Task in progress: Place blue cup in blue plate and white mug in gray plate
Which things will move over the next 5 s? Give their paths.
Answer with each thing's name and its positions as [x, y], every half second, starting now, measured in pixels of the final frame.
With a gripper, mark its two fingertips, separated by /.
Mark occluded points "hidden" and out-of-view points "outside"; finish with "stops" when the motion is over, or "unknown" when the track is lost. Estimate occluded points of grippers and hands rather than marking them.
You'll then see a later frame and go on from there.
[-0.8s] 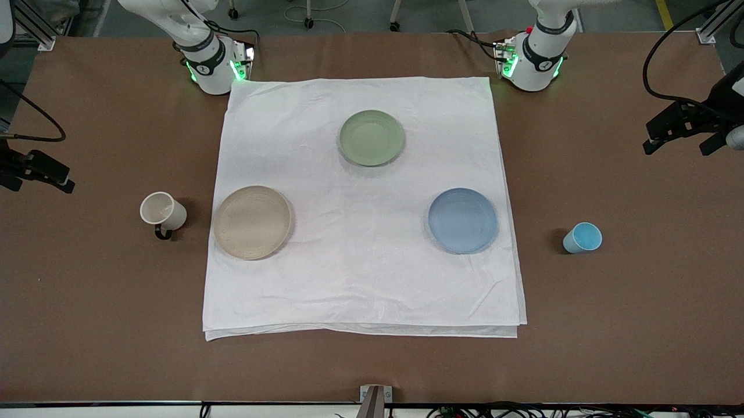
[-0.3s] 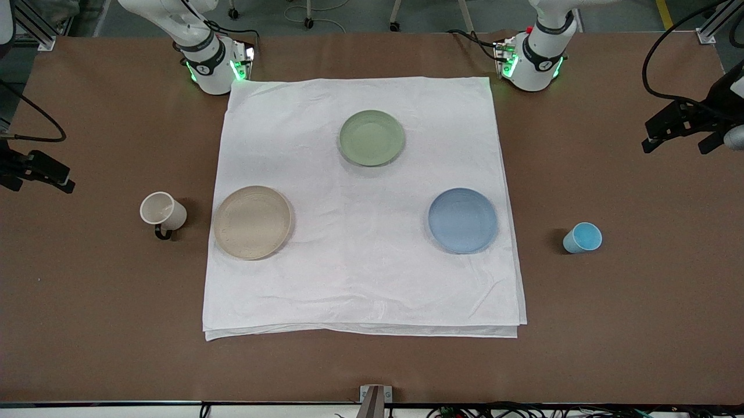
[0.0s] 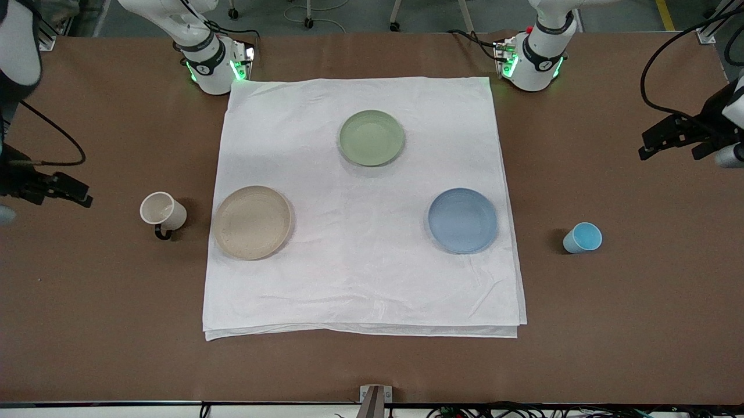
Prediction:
white mug with black handle: [164, 212] [164, 212] [164, 212] [164, 212] [165, 212] [168, 211] [170, 209] [191, 202] [210, 203] [226, 208] [241, 213]
robot's left gripper: [641, 157]/[690, 157] [593, 206]/[631, 205] [573, 233]/[606, 230] [565, 237]/[596, 234] [562, 238]/[583, 235] [569, 238]/[572, 237] [565, 233]/[566, 233] [486, 218]/[487, 218] [454, 219]/[455, 219] [450, 217]/[452, 217] [446, 222]/[462, 219]
robot's right gripper: [46, 201]/[90, 203] [116, 231]/[151, 233] [138, 237]/[170, 238] [146, 233]/[175, 233] [154, 230]/[177, 229] [166, 229]/[169, 229] [170, 227]/[173, 227] [180, 224]/[183, 224] [234, 226]/[237, 225] [243, 236]/[246, 236] [245, 235]/[249, 235]

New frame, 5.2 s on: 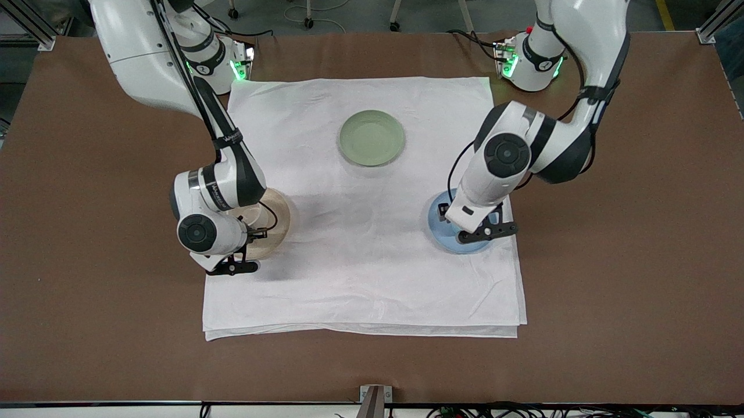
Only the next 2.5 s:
robot's left gripper: [448, 219]/[473, 214] [521, 173]/[564, 170] [596, 148]/[644, 147] [620, 144]/[671, 143] [636, 160]/[688, 159] [632, 159]/[682, 158]
robot's right gripper: [245, 235]/[255, 234] [222, 238]/[256, 237] [151, 226]/[192, 229] [72, 211]/[113, 220] [1, 197]/[48, 202] [6, 191]/[53, 195]

